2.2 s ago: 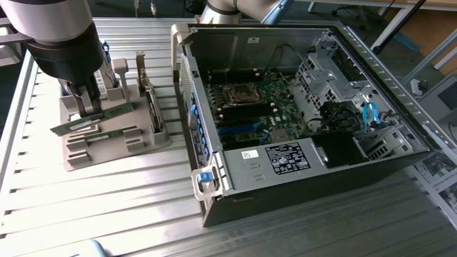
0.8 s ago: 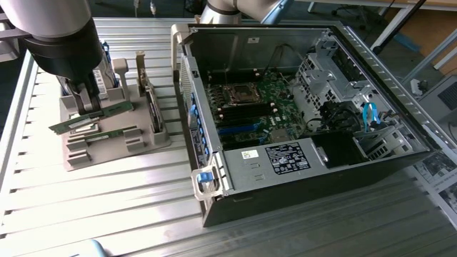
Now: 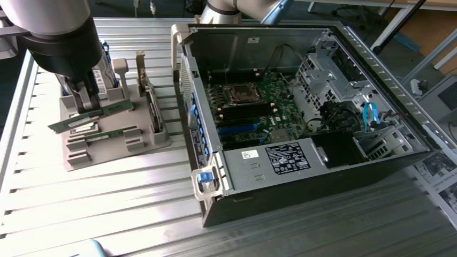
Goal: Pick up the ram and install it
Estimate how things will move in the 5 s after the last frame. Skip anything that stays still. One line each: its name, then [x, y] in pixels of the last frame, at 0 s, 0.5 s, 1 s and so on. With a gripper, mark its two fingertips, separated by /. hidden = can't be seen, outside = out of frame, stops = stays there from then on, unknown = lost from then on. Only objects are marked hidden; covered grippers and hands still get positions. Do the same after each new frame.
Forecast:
green RAM stick: [91, 116] [90, 116] [90, 115] [90, 115] [90, 114] [89, 113] [88, 112] [87, 111] [87, 109] stops
gripper: [94, 112]/[94, 113] [94, 111]/[94, 112] [93, 111]/[94, 112] [93, 110]/[94, 111] [93, 109]/[93, 110] [92, 108]/[93, 109] [92, 107]/[92, 108] [91, 105]/[92, 106] [91, 104]/[91, 105] stops

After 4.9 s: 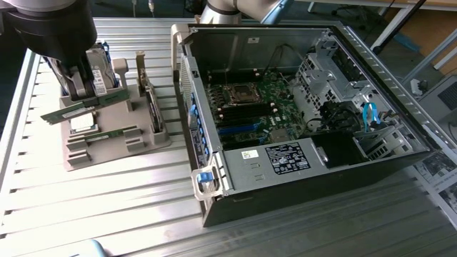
green RAM stick: [86, 107] [85, 106] [85, 105] [84, 105] [84, 104] [84, 103] [83, 102] [82, 101] [82, 99] stops
gripper: [90, 101]/[90, 102] [89, 101]/[90, 102] [89, 100]/[89, 101] [89, 99]/[89, 100] [88, 98]/[89, 99] [88, 97]/[88, 98] [88, 96]/[88, 97] [87, 95]/[87, 96] [86, 93]/[87, 94] stops

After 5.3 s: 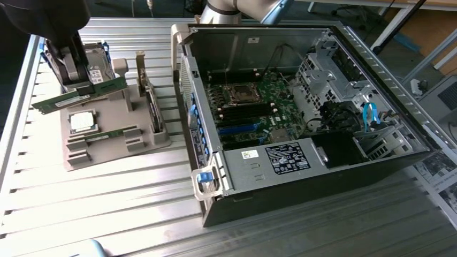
green RAM stick: [80, 96] [79, 95] [79, 93] [78, 92] [78, 91] [77, 90] [77, 89] [76, 88] [76, 86] [75, 84] [74, 82]
gripper: [85, 89]/[85, 90] [84, 88]/[84, 89] [84, 87]/[84, 88] [83, 86]/[84, 87] [83, 85]/[83, 86] [82, 83]/[83, 84] [82, 83]/[83, 84] [82, 81]/[82, 82] [81, 78]/[81, 80] stops

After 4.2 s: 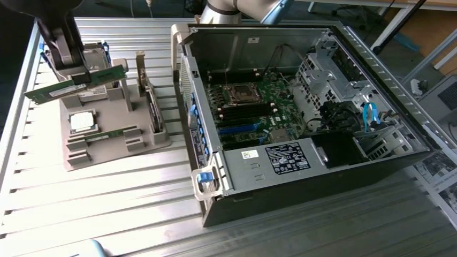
green RAM stick: [76, 85] [75, 83] [74, 81] [72, 79] [71, 77] [69, 75] [68, 73] [67, 70] [65, 67] [66, 65] [69, 63]
gripper: [81, 78]/[81, 79] [80, 76]/[81, 77] [80, 75]/[80, 76] [79, 72]/[79, 73] [78, 70]/[78, 71] [77, 67]/[77, 68] [75, 64]/[76, 65] [75, 62]/[75, 63] [73, 59]/[74, 60] [72, 55]/[72, 57] [71, 52]/[71, 53]

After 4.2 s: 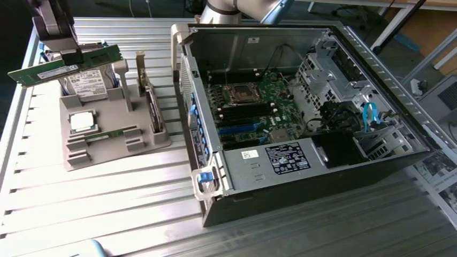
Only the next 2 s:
green RAM stick: [65, 66] [67, 65] [69, 63] [72, 61] [74, 59]
gripper: [73, 57]/[73, 59] [71, 54]/[71, 55] [72, 51]/[72, 52] [76, 50]/[76, 52] [82, 50]/[82, 51]

